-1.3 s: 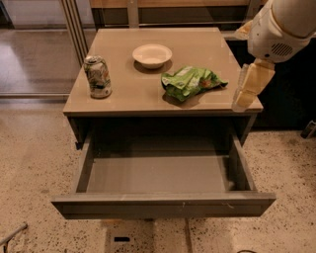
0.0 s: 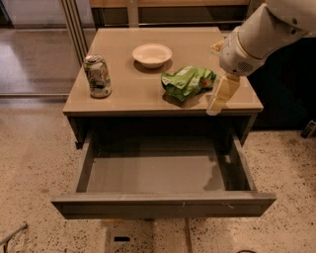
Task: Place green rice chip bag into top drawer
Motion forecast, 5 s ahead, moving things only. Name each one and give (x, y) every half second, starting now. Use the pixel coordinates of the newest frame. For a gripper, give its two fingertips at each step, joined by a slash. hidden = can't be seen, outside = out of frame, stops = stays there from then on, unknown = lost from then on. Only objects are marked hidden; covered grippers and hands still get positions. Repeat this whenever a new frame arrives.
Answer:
green rice chip bag: (192, 83) (192, 83) (192, 83) (191, 82) (190, 81) (190, 80) (190, 78) (189, 76) (189, 75) (190, 83) (191, 91)
robot gripper: (211, 113)/(211, 48) (202, 106)/(203, 54) (193, 99)/(194, 61) (185, 94)/(187, 67) (183, 89)/(184, 73) (183, 86)/(183, 76) (182, 81)/(182, 72) (181, 74)/(181, 67) (180, 67)/(179, 61) (181, 75)/(180, 68) (182, 83)/(181, 75)

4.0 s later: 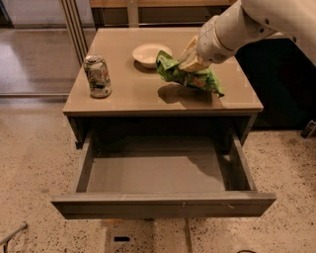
green rice chip bag: (189, 75) (190, 83) (191, 91) (194, 100) (193, 118) (189, 136) (182, 146) (181, 153) (180, 154) stops
robot gripper: (180, 67)/(179, 61) (181, 75)/(180, 68) (182, 83)/(181, 75) (184, 91)/(184, 83) (185, 109)/(184, 101) (182, 128)/(181, 121) (176, 141)/(175, 134) (175, 148)/(174, 142) (174, 151)/(174, 144) (174, 154)/(173, 147) (174, 155)/(174, 148)

